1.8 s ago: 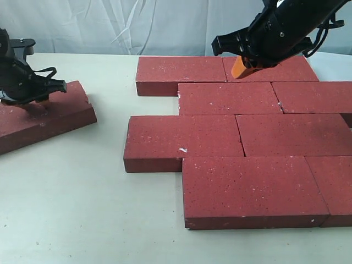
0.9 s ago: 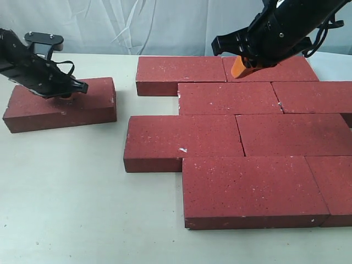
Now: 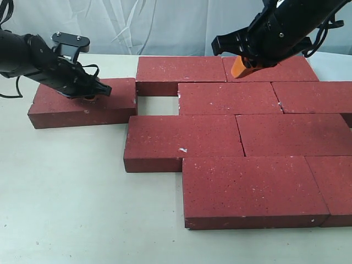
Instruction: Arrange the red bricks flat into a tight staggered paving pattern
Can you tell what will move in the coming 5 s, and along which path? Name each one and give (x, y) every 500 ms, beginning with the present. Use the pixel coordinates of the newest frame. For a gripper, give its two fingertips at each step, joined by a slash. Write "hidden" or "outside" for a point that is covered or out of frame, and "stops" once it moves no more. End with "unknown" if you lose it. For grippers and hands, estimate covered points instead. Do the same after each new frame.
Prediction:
red brick: (84, 103) (84, 103) (82, 104) (80, 106) (83, 108) (92, 108) (95, 108) (96, 109) (96, 109) (96, 109) (103, 108)
robot's left gripper: (84, 95)/(103, 99) (82, 95)/(101, 100) (79, 97)/(98, 102) (75, 97)/(94, 104) (84, 99)/(103, 105) (92, 97)/(112, 100) (95, 97)/(115, 99) (75, 74)/(86, 75) (32, 84)/(32, 84) (41, 118)/(41, 118) (55, 110)/(55, 110)

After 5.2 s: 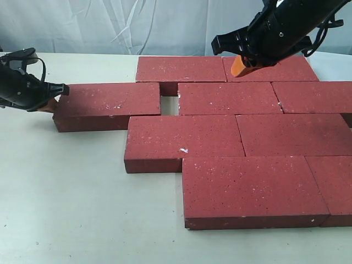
red brick: (108, 107) (121, 107) (126, 107) stops
robot's left gripper: (57, 108)/(58, 108) (68, 107)/(69, 107) (76, 106)/(76, 106) (62, 106)/(63, 105) (53, 97)/(53, 97) (28, 83)/(28, 83) (30, 56)/(30, 56) (34, 52)/(34, 52) stops
robot's right gripper: (234, 73)/(234, 73) (234, 72)/(234, 72) (234, 72)/(234, 72) (234, 72)/(234, 72) (234, 72)/(234, 72) (231, 72)/(231, 72) (270, 74)/(270, 74) (318, 74)/(318, 74) outside outside outside

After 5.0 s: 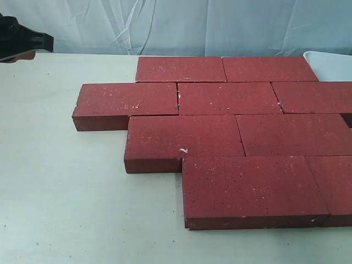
robot's left gripper: (33, 52)/(34, 52) (35, 52)/(35, 52) (35, 51)/(35, 51) (36, 50)/(37, 50) (37, 50)/(37, 50) (37, 50)/(37, 50) (37, 50)/(37, 50) (36, 50)/(37, 50) outside outside outside

